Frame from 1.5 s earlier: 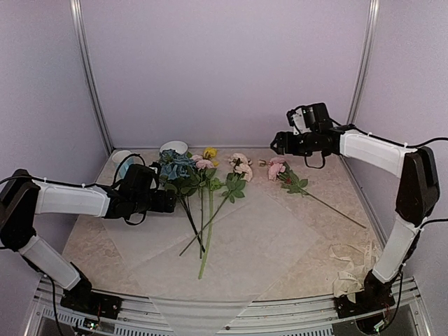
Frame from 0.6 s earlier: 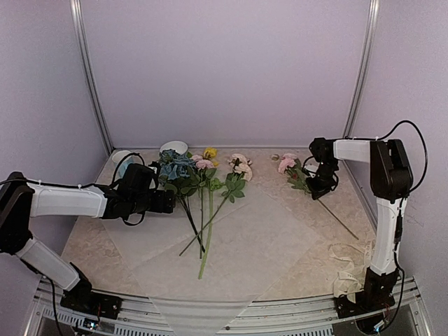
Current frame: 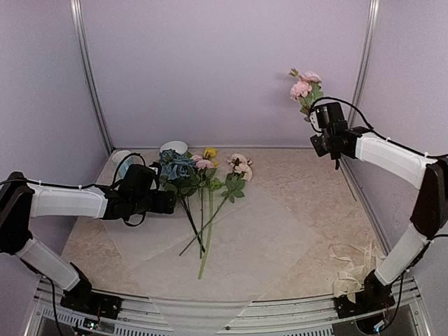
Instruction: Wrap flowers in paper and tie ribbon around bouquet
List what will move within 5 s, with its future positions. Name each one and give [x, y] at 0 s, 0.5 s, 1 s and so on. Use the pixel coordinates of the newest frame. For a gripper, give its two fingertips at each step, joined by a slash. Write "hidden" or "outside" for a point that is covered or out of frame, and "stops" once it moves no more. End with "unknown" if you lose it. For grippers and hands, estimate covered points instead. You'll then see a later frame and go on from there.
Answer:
pink rose stem with bud: [316, 118] [284, 144] [251, 170] [218, 195] [218, 196] [221, 196] [225, 196] [230, 196] [237, 196] [248, 196] [259, 197]
blue flower bunch: [180, 185] [180, 185] [180, 185] [180, 185] [180, 185] [182, 186] [187, 187] [191, 188] [198, 188] [209, 188] [220, 188]
yellow flower stem: [209, 206] [209, 206] [209, 206] [209, 206] [211, 206] [214, 206] [220, 206] [225, 206] [232, 206] [243, 206] [254, 206]
pale peach rose stem: [228, 192] [228, 192] [228, 192] [228, 192] [230, 194] [234, 195] [239, 195] [244, 195] [251, 195] [262, 195] [273, 195]
small pink flower stem: [202, 194] [202, 194] [202, 194] [202, 194] [203, 194] [206, 195] [211, 195] [217, 195] [224, 195] [235, 196] [246, 196]
translucent white wrapping paper: [207, 242] [207, 242] [207, 242] [207, 242] [207, 242] [210, 242] [217, 243] [225, 243] [233, 243] [243, 243] [253, 244]
robot's left gripper: [151, 196]/[176, 199] [156, 198]/[178, 201] [167, 214]/[179, 217] [183, 230]/[192, 235] [196, 234]/[204, 240] [179, 216]/[194, 224] [154, 223]/[171, 225] [157, 221]/[174, 223] [164, 209]/[181, 212] [166, 206]/[183, 209] [169, 204]/[187, 209]
robot's right gripper: [325, 139]/[326, 139] [229, 172]/[229, 172] [210, 188]/[215, 191] [227, 175]/[236, 177] [262, 180]/[277, 180] [264, 193]/[279, 192] [258, 200]/[266, 202] [263, 198]/[263, 198] [292, 200]/[292, 200] [304, 200]/[310, 202] [299, 189]/[312, 186]

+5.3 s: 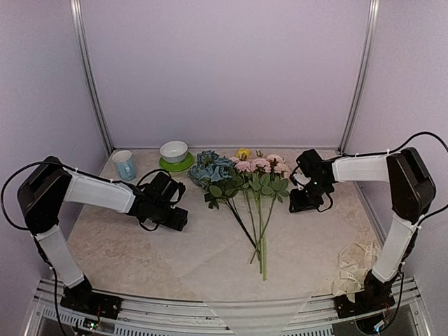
pink rose stem with bud: [260, 197] [260, 197] [260, 197] [260, 197] [259, 197] [258, 193] [257, 188] stops
blue flower bunch: [221, 188] [221, 188] [221, 188] [221, 188] [220, 188] [220, 184] [220, 178] stops
yellow flower stem: [255, 207] [255, 207] [255, 207] [255, 207] [254, 207] [253, 202] [252, 196] stops
pale peach rose stem: [274, 195] [274, 195] [274, 195] [274, 195] [273, 196] [271, 191] [270, 185] stops
small pink flower stem: [247, 196] [247, 196] [247, 196] [247, 196] [246, 197] [245, 192] [245, 186] stops
translucent white wrapping paper: [254, 244] [254, 244] [254, 244] [254, 244] [252, 244] [251, 240] [250, 234] stops
robot's left gripper: [170, 217]/[186, 222] [169, 206]/[186, 210] [165, 199]/[184, 204] [147, 214]/[170, 212] [171, 216]/[186, 212] [179, 216]/[180, 216] [177, 205]/[177, 205] [168, 196]/[178, 197] [179, 181]/[195, 187] [212, 218]/[224, 226] [241, 224]/[251, 234]
robot's right gripper: [290, 210]/[301, 208] [282, 203]/[291, 202] [283, 192]/[294, 192] [291, 190]/[306, 193] [285, 194]/[290, 197] [286, 194]/[287, 194] [288, 192]/[288, 192] [291, 182]/[296, 183] [275, 174]/[287, 171] [257, 201]/[269, 201] [259, 207]/[269, 206]

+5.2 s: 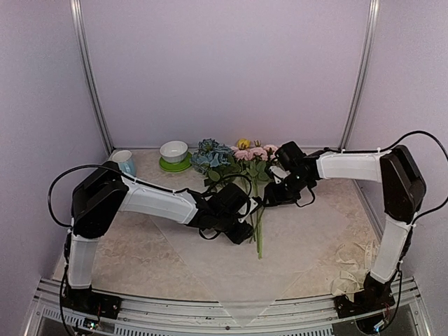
translucent white wrapping paper: [249, 232] [249, 232] [249, 232] [249, 231] [249, 227] [248, 222] [248, 219] stops
robot's left gripper: [241, 226]/[251, 236] [236, 251]/[241, 275] [235, 283]/[226, 307] [240, 290]/[229, 308] [240, 288]/[240, 288] [238, 249]/[238, 249] [239, 230]/[239, 230] [236, 227]/[236, 227] [224, 207]/[230, 222] [229, 237]/[232, 245] [208, 247]/[211, 252]
robot's right gripper: [263, 205]/[275, 203] [263, 237]/[274, 232] [254, 257]/[264, 251] [252, 259]/[262, 253] [250, 259]/[260, 253] [260, 224]/[270, 220] [263, 223]/[272, 216] [262, 230]/[264, 229] [263, 230]/[263, 230] [261, 226]/[261, 226] [262, 226]/[263, 226]

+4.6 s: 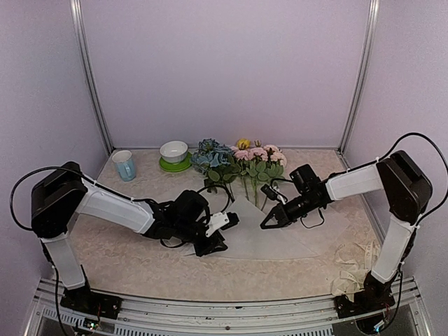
robot's left gripper: [223, 242]/[226, 249] [204, 247]/[207, 251] [200, 238]/[204, 242] [210, 249]/[211, 250] [189, 257]/[190, 258] [187, 237]/[197, 245] [194, 241]/[203, 250] [199, 251]/[202, 253] [201, 253]/[201, 253] [201, 252]/[202, 253] [182, 231]/[190, 234]
robot's right gripper: [262, 226]/[262, 226] [262, 225]/[262, 225] [263, 226]/[264, 226] [263, 226]/[263, 226] [264, 225]/[264, 225] [264, 225]/[264, 225] [262, 220]/[262, 220] [263, 220]/[263, 220] [271, 213]/[277, 211] [261, 234]/[263, 233] [263, 246]/[266, 245]

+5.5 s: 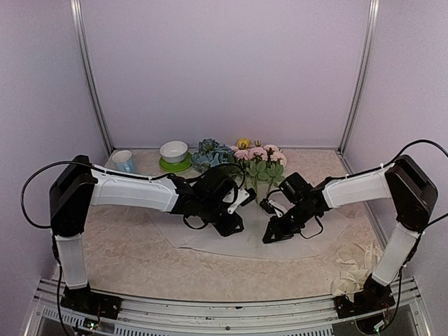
translucent white wrapping paper: [248, 216] [248, 216] [248, 216] [248, 216] [248, 216] [248, 216] [247, 216] [242, 213] [234, 208] [226, 206] [219, 204]
robot's left gripper: [236, 224]/[242, 230] [222, 241]/[226, 247] [221, 241]/[226, 246] [221, 240]/[225, 246] [221, 240]/[225, 246] [221, 240]/[225, 246] [247, 222]/[252, 229] [257, 227]/[262, 234] stops
robot's right gripper: [264, 241]/[267, 241] [275, 248]/[279, 247] [300, 243]/[321, 236] [297, 249]/[321, 254] [299, 251]/[317, 260] [308, 251]/[313, 254] [310, 248]/[310, 248] [307, 232]/[307, 232] [277, 226]/[299, 232] [260, 223]/[282, 223] [261, 222]/[268, 221]

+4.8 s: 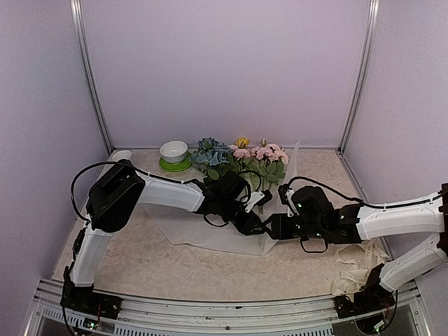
translucent white wrapping paper: [223, 205] [214, 204] [213, 203] [212, 203] stops
robot's left gripper: [258, 227]/[263, 232] [249, 223]/[254, 226] [231, 199]/[237, 201] [242, 149]/[256, 156] [243, 172]/[243, 172] [223, 185]/[223, 185] [220, 185]/[220, 185] [219, 184]/[219, 184] [216, 185]/[216, 185] [197, 177]/[207, 180] [210, 214]/[214, 218]
robot's right gripper: [263, 225]/[275, 224] [250, 226]/[253, 225] [252, 228]/[252, 228] [250, 228]/[250, 227] [248, 229]/[251, 226] [230, 241]/[242, 223] [238, 215]/[246, 209] [223, 224]/[224, 223] [221, 239]/[222, 239] stops

